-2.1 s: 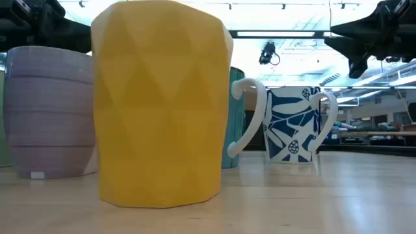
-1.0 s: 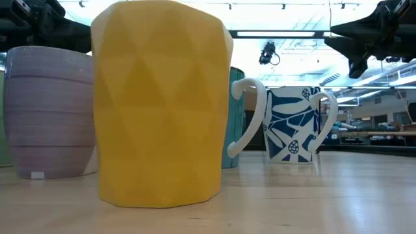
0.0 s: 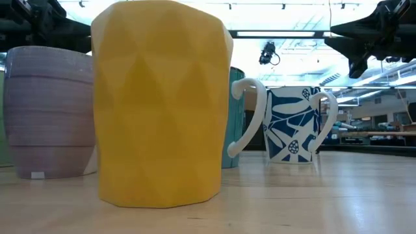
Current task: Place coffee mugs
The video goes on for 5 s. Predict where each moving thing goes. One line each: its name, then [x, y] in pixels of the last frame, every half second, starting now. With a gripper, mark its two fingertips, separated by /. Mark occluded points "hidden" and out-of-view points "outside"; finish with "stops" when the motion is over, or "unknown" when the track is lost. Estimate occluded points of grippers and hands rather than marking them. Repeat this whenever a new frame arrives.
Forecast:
light green mug: [5, 120] [5, 120] [5, 120] [5, 120] [5, 120] [5, 120] [5, 120] [5, 120] [5, 120] [5, 120] [16, 88]
robot's left gripper: [105, 47]/[98, 36] [100, 33]/[92, 19] [91, 32]/[81, 15] [97, 44]/[92, 30] [56, 35]/[48, 17] [8, 10]/outside outside [2, 57]/outside outside outside outside
robot's right gripper: [329, 32]/[324, 43] [333, 15]/[326, 27] [333, 7]/[328, 19] [319, 17]/[316, 27] [297, 19]/[296, 27] [286, 11]/[285, 19] [283, 9]/[283, 16] [282, 12]/[282, 18] [282, 10]/[282, 17] [282, 11]/[282, 18] [280, 13]/[280, 20]

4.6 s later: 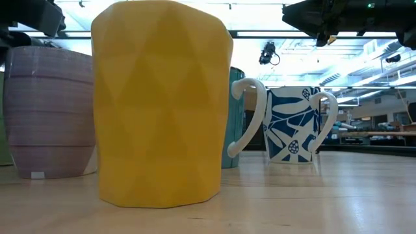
light green mug: [5, 120] [18, 80] [31, 41] [75, 8] hidden hidden hidden hidden hidden hidden hidden
robot's left gripper: outside outside outside outside outside [183, 25]/[184, 22] [187, 18]/[188, 16] [188, 32]/[188, 30] [191, 47]/[191, 45] [181, 56]/[182, 54] [180, 58]/[181, 56]
robot's right gripper: [282, 11]/[282, 18] [280, 13]/[280, 21] [279, 13]/[279, 21] [278, 19]/[278, 27] [277, 20]/[277, 28] [277, 22]/[277, 30] [277, 21]/[277, 30] [277, 22]/[277, 30] [266, 14]/[267, 19] [268, 3]/[269, 10] [268, 0]/[268, 7]

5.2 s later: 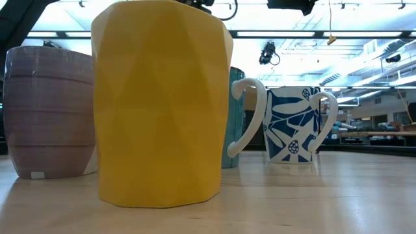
robot's left gripper: [181, 63]/[182, 62] [182, 65]/[184, 63] [189, 67]/[192, 61] [203, 65]/[205, 60] [214, 62]/[216, 58] [212, 52]/[214, 46] [214, 23]/[214, 16] [212, 20]/[210, 13] [177, 10]/[177, 1] [169, 49]/[170, 46] [168, 55]/[170, 53]
robot's right gripper: [267, 0]/[268, 7] outside/[267, 6] outside/[267, 6] outside/[267, 6] outside/[267, 6] outside/[267, 5] [266, 0]/[266, 7] [266, 1]/[266, 7] [249, 5]/[250, 10] [226, 13]/[228, 17] [214, 20]/[216, 24]

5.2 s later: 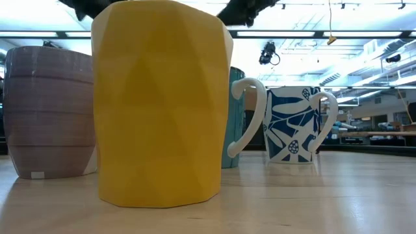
light green mug: hidden hidden hidden [224, 68] [228, 68] [228, 68] [229, 69] [231, 69] [234, 69] [234, 68] [238, 65]
robot's left gripper: [171, 67]/[173, 65] [182, 75]/[185, 72] [195, 85]/[198, 83] [205, 83]/[208, 81] [208, 83]/[211, 81] [190, 56]/[193, 52] [180, 44]/[182, 38] stops
robot's right gripper: [214, 23]/[216, 27] [221, 48]/[223, 50] [232, 58]/[234, 59] [234, 42]/[234, 44] [228, 34]/[228, 36] [227, 50]/[227, 52] [231, 60]/[230, 60] [231, 60]/[230, 60] [237, 64]/[236, 64] [235, 61]/[234, 61] [240, 48]/[239, 49]

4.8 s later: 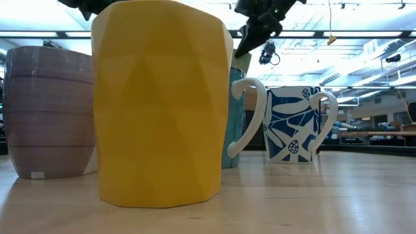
light green mug: [235, 66] [244, 63] [257, 75] [264, 81] [265, 83] stops
robot's left gripper: [180, 45]/[182, 39] [180, 45]/[182, 39] [181, 44]/[183, 38] [181, 44]/[183, 38] [181, 44]/[183, 38] [180, 45]/[182, 40] [180, 45]/[182, 40] [181, 44]/[182, 39] [165, 35]/[157, 23] [137, 63]/[131, 51] [93, 62]/[83, 48]
robot's right gripper: [235, 55]/[235, 55] [248, 52]/[247, 52] [260, 65]/[259, 65] [264, 72]/[264, 72] [265, 72]/[263, 73] [268, 74]/[266, 75] [270, 72]/[268, 73] [267, 60]/[265, 61] [259, 46]/[258, 48] [255, 32]/[254, 34] [243, 16]/[242, 20]

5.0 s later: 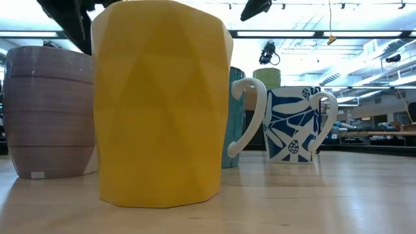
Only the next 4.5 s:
robot's left gripper: [93, 62]/[83, 48] [68, 86]/[44, 79] [63, 114]/[39, 114] [61, 115]/[57, 115] [82, 77]/[78, 77] [140, 6]/[138, 4] [177, 41]/[175, 41] [172, 58]/[170, 58] [174, 57]/[169, 57] [181, 57]/[173, 57]
robot's right gripper: [243, 16]/[242, 20] [242, 20]/[241, 23] [238, 32]/[237, 35] [234, 24]/[233, 28] [232, 23]/[231, 26] [241, 27]/[239, 29] [245, 29]/[244, 31] [246, 30]/[245, 32] [245, 28]/[244, 31] [245, 25]/[243, 28]

